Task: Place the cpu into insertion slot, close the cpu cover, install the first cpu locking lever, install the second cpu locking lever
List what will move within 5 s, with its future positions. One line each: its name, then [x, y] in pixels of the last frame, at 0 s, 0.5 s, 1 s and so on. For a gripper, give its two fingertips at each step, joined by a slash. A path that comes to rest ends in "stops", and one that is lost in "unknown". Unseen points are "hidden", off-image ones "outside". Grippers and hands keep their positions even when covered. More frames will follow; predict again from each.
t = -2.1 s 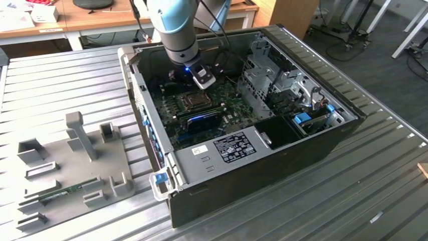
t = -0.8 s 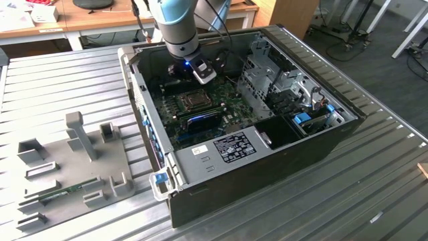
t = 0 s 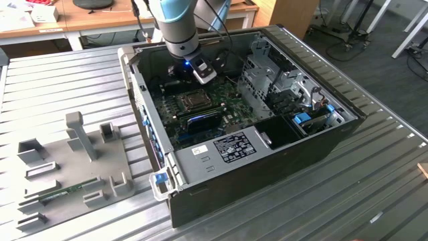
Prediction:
gripper: [196, 83]/[195, 83] [195, 88]/[195, 88] [195, 90]/[195, 90] [194, 90]/[194, 90] stops

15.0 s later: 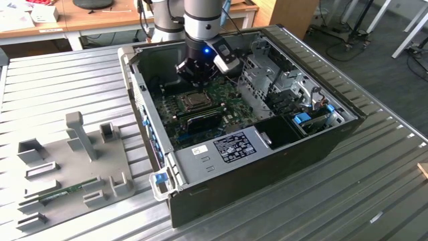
gripper: [201, 90]/[200, 90] [203, 93]/[203, 93] [203, 93]/[203, 93] [202, 94]/[202, 94] [201, 94]/[201, 94] [201, 95]/[201, 95] [199, 96]/[198, 96] [197, 97]/[196, 97] [195, 99]/[195, 100] [195, 101]/[194, 101] [193, 102]/[193, 102]

